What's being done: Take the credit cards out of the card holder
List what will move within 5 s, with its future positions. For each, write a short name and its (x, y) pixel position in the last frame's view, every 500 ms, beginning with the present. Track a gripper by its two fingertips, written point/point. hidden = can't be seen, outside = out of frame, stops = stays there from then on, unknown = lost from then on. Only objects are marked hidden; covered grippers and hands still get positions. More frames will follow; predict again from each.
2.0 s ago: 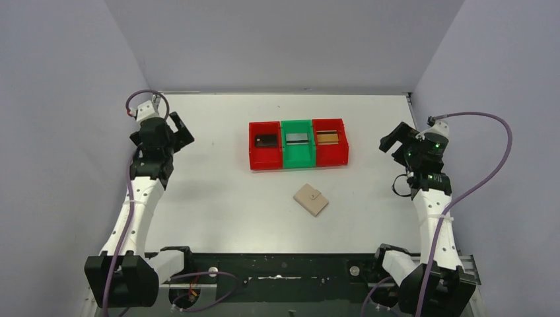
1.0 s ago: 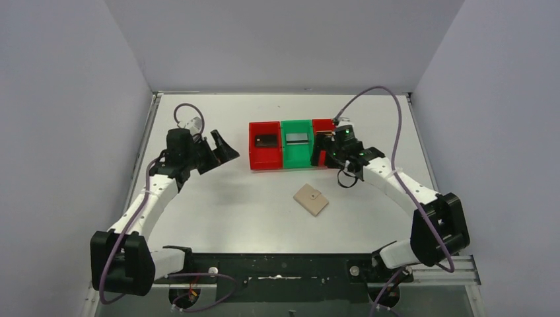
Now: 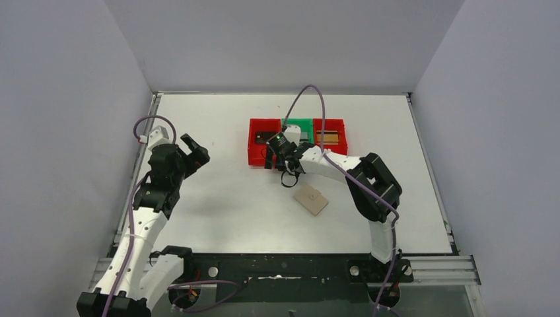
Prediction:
tan card holder: (311, 200) (311, 200) (309, 200) (306, 201) (296, 203) (295, 203) (294, 201) (294, 197) (294, 197) (294, 196) (295, 192)
robot's left gripper: (183, 164)/(204, 150) (186, 165)/(207, 152) (201, 168)/(221, 158) (212, 173)/(230, 164) (221, 178)/(236, 171) (240, 191)/(254, 186) (241, 192)/(254, 187) (246, 193)/(260, 189) (233, 181)/(247, 176) stops
robot's right gripper: (273, 164)/(295, 166) (279, 162)/(302, 163) (311, 189)/(334, 190) (296, 195)/(314, 195) (294, 186)/(314, 185) (291, 201)/(305, 196) (298, 193)/(302, 193) (301, 187)/(316, 189) (289, 190)/(303, 185) (298, 191)/(303, 189) (305, 182)/(306, 182)

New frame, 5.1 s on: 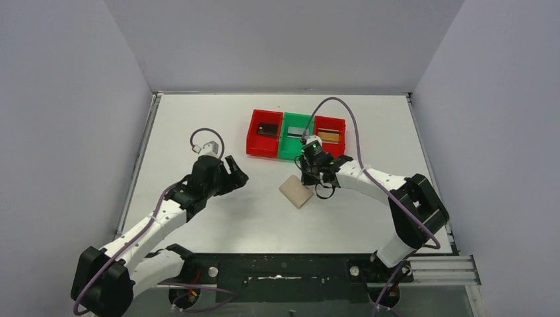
tan card holder: (296, 191) (280, 200) (285, 198) (291, 198) stops
robot's left gripper: (230, 183)/(245, 178) (231, 179)/(247, 173) (236, 182)/(251, 176) (244, 184)/(260, 180) (235, 178)/(252, 172) (218, 177)/(235, 170) (217, 179)/(234, 172) (217, 181)/(235, 173) (220, 181)/(238, 174) stops
robot's right gripper: (304, 181)/(306, 181) (283, 187)/(284, 187) (317, 199)/(319, 199) (320, 181)/(332, 185) (297, 146)/(313, 149) (276, 138)/(297, 139) (275, 145)/(294, 145) (276, 159)/(295, 158) (270, 153)/(288, 153) (260, 148)/(279, 147) (270, 154)/(287, 153)

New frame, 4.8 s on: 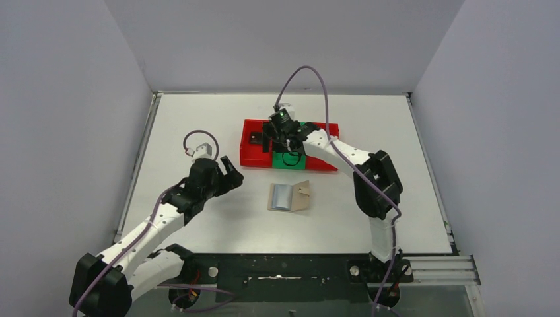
tan card holder: (291, 198) (291, 198) (291, 198) (291, 198) (291, 198) (294, 199) (297, 199) (302, 200) stops
robot's left gripper: (223, 184)/(240, 177) (222, 181)/(239, 174) (233, 183)/(249, 178) (229, 180)/(245, 175) (225, 179)/(241, 173) (233, 180)/(249, 176) (267, 186)/(282, 187) (288, 195)/(295, 195) (294, 201)/(300, 200) (290, 196)/(299, 195) (299, 201)/(304, 201)
robot's right gripper: (267, 149)/(285, 149) (270, 186)/(283, 184) (285, 192)/(302, 191) (276, 191)/(295, 189) (281, 194)/(293, 193) (292, 193)/(298, 194) (297, 193)/(302, 196) (301, 192)/(306, 195) stops

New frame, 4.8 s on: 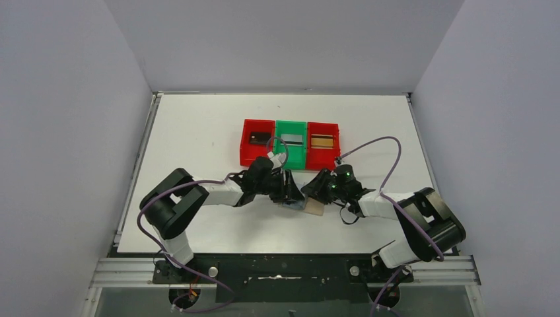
robot's left gripper: (296, 199)/(302, 198) (302, 202)/(306, 201) (313, 203)/(318, 203) (313, 208)/(318, 209) (304, 206)/(310, 207) (272, 184)/(281, 183) (272, 193)/(281, 193) (275, 202)/(280, 202) stops
robot's right gripper: (304, 190)/(308, 193) (308, 182)/(317, 188) (321, 179)/(328, 183) (314, 184)/(318, 186) (313, 193)/(315, 194) (305, 192)/(309, 194) (293, 194)/(295, 195) (291, 193)/(295, 196) (294, 198)/(295, 198) (299, 196)/(299, 196) (301, 195)/(303, 197)

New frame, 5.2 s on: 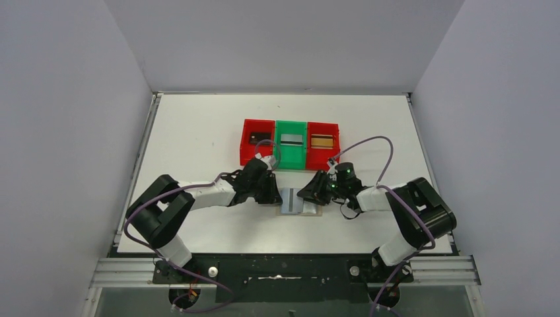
silver credit card with black stripe: (295, 201) (294, 201) (296, 201) (296, 201) (297, 200) (297, 200) (300, 198) (307, 191) (312, 181) hidden hidden
robot's left gripper: (279, 201)/(280, 201) (279, 201)/(280, 201) (274, 197)/(281, 197) (290, 195)/(295, 195) (288, 200)/(290, 200) (288, 200)/(289, 200) (287, 199)/(289, 199) (287, 199)/(289, 199) (282, 193)/(291, 193) (228, 182)/(245, 175) (213, 185)/(231, 176)
robot's right gripper: (299, 195)/(303, 197) (300, 199)/(301, 200) (303, 198)/(303, 198) (303, 198)/(303, 198) (303, 197)/(305, 199) (303, 198)/(304, 199) (306, 196)/(306, 196) (313, 195)/(313, 195) (317, 184)/(317, 184) (308, 154)/(308, 154) (300, 139)/(300, 139)

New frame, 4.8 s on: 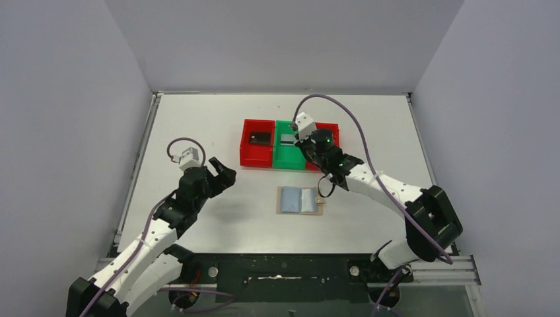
robot's left gripper: (216, 181)/(233, 172) (212, 187)/(230, 178) (209, 188)/(228, 180) (207, 189)/(226, 181) (207, 189)/(226, 181) (207, 190)/(226, 182) (207, 190)/(226, 182) (209, 191)/(227, 183) (211, 192)/(230, 184) (213, 189)/(231, 180) (212, 188)/(230, 176)
robot's right gripper: (304, 142)/(304, 142) (297, 136)/(297, 136) (296, 139)/(296, 139) (297, 137)/(297, 137) (298, 138)/(298, 138) (298, 139)/(298, 137) (300, 143)/(300, 135) (298, 138)/(300, 129) (297, 123)/(315, 109) (297, 172)/(320, 174) (288, 191)/(309, 191)

